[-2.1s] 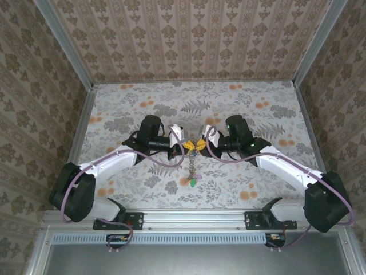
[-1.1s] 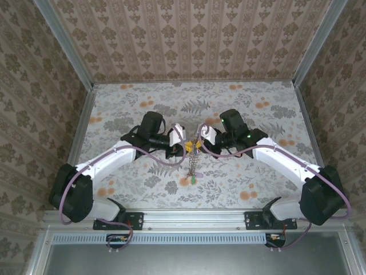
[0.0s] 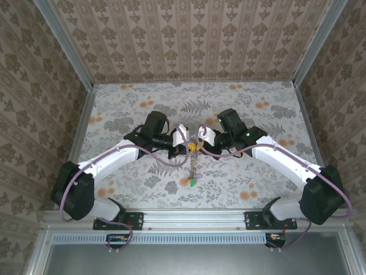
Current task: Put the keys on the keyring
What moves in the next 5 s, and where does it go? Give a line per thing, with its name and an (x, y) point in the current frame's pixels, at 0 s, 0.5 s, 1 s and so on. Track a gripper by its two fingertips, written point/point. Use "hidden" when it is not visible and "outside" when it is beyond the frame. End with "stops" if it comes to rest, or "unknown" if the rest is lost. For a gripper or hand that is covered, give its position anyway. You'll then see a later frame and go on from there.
robot's left gripper: (195, 149)/(195, 149) (195, 149)/(195, 149) (194, 145)/(194, 145) (193, 145)/(194, 149) (195, 145)/(195, 147) (195, 147)/(195, 147) (195, 145)/(195, 145) (192, 143)/(193, 148) stops

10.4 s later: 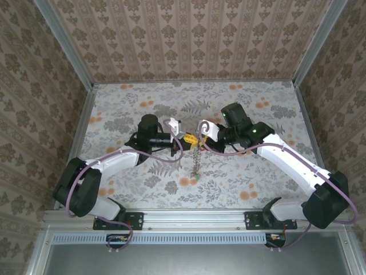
metal keyring disc with tagged keys: (197, 152) (196, 147) (196, 148) (196, 151) (198, 153) (197, 152) (197, 150) (197, 147) (198, 147) (194, 150) (189, 152)
key with blue tag: (200, 146) (200, 142) (200, 143) (200, 145) (201, 148) (200, 147) (200, 145) (200, 144) (201, 144) (198, 146) (192, 149)
robot's left gripper: (197, 142)/(197, 142) (197, 137)/(197, 137) (197, 136)/(197, 136) (195, 137)/(196, 143) (196, 138)/(196, 144) (197, 142)/(197, 142) (197, 141)/(197, 141) (197, 137)/(197, 137) (197, 137)/(197, 137) (195, 140)/(195, 140) (185, 142)/(185, 142)
robot's right gripper: (200, 144)/(201, 141) (199, 138)/(200, 137) (198, 137)/(199, 136) (200, 140)/(200, 140) (201, 144)/(202, 144) (200, 143)/(200, 142) (201, 141)/(201, 140) (200, 139)/(201, 136) (200, 139)/(201, 133) (203, 135)/(205, 130) (218, 127)/(222, 125)

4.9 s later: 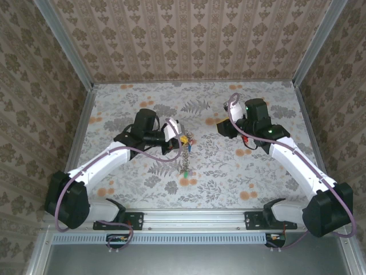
metal keyring disc with tagged keys: (186, 151) (198, 159) (205, 167) (206, 172) (206, 172) (206, 173) (204, 173) (201, 168) (199, 158) (197, 153) (195, 148)
key with blue tag: (189, 148) (202, 156) (222, 170) (230, 166) hidden hidden (224, 174) (218, 169) (216, 158) (213, 154) (211, 151)
robot's left gripper: (187, 141)/(187, 141) (198, 151)/(198, 151) (218, 163)/(218, 163) (218, 163)/(218, 167) (200, 165)/(202, 168) (199, 170)/(199, 170) (200, 169)/(200, 169) (195, 157)/(198, 160) (181, 150)/(186, 151) (181, 147)/(186, 146) (183, 144)/(187, 143)
robot's right gripper: (216, 125)/(221, 122) (224, 134)/(229, 134) (234, 148)/(240, 150) (229, 154)/(235, 156) (219, 165)/(225, 166) (218, 165)/(223, 166) (215, 167)/(218, 168) (213, 161)/(214, 161) (212, 152)/(212, 152) (210, 147)/(211, 148) (209, 142)/(209, 142)

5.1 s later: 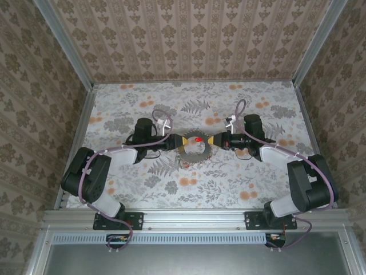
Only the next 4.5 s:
metal keyring disc with tagged keys: (195, 147) (191, 140) (186, 134) (183, 128) (185, 126) (184, 125) stops
key with blue tag: (210, 150) (206, 150) (202, 149) (199, 148) (199, 146) (201, 143) stops
robot's left gripper: (184, 142)/(186, 141) (183, 128)/(183, 128) (174, 115)/(174, 115) (174, 118)/(174, 119) (175, 116)/(175, 116) (175, 115)/(175, 115) stops
robot's right gripper: (209, 141)/(209, 141) (210, 129)/(213, 130) (225, 133)/(232, 128) (208, 148)/(210, 144) (201, 148)/(203, 145) (200, 149)/(201, 146) (197, 147)/(199, 144) (197, 145)/(199, 142) (199, 145)/(201, 142) (196, 143)/(199, 139)

